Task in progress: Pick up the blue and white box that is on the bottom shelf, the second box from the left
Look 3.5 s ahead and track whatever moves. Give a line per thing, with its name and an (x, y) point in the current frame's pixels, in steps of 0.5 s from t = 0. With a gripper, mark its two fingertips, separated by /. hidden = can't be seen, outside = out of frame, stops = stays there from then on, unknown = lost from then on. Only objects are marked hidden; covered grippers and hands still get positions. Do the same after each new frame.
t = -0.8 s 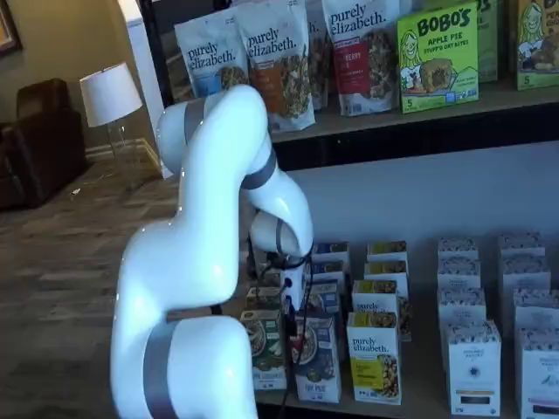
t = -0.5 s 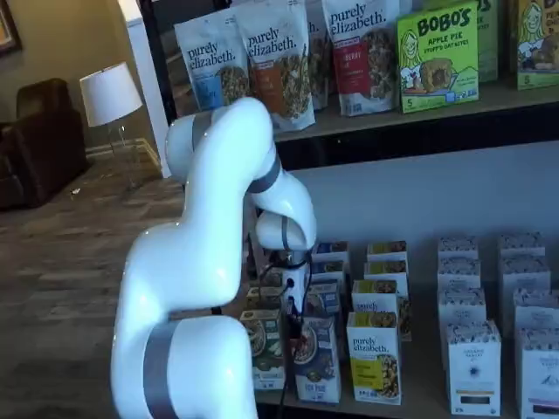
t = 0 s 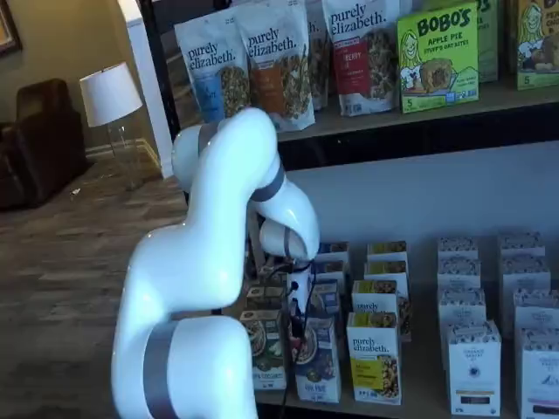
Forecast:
gripper: (298, 333)/(305, 308) (303, 334)/(310, 311) (305, 341)/(311, 318) (307, 347)/(313, 324) (309, 348)/(314, 329) (310, 349)/(314, 332) (311, 349)/(314, 335) (307, 349)/(310, 336)

